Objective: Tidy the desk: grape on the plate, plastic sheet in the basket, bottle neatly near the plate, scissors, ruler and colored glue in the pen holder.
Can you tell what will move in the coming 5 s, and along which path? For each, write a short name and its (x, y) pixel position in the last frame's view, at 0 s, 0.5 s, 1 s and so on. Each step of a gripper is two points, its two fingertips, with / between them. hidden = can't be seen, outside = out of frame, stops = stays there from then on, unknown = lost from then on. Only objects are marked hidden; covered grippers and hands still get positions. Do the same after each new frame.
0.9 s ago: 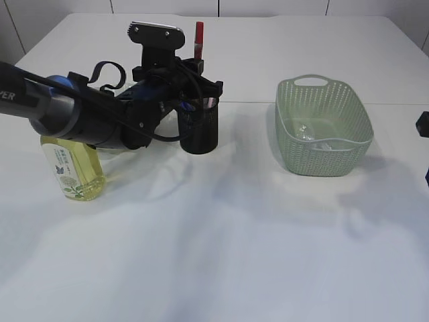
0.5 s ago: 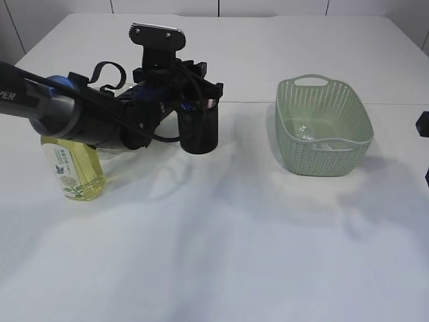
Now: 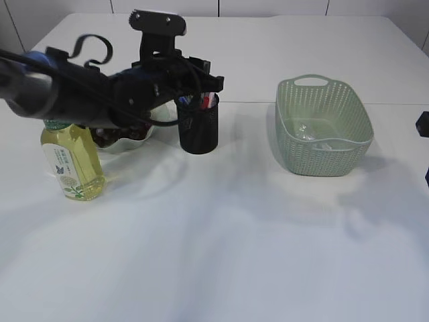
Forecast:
robot's left gripper: (201, 65)/(214, 68) (180, 55)/(194, 59) (56, 65)/(74, 70) (11, 54)/(32, 60) outside outside stops
robot's right gripper: outside outside (425, 184)/outside (407, 179)/outside outside outside outside stops

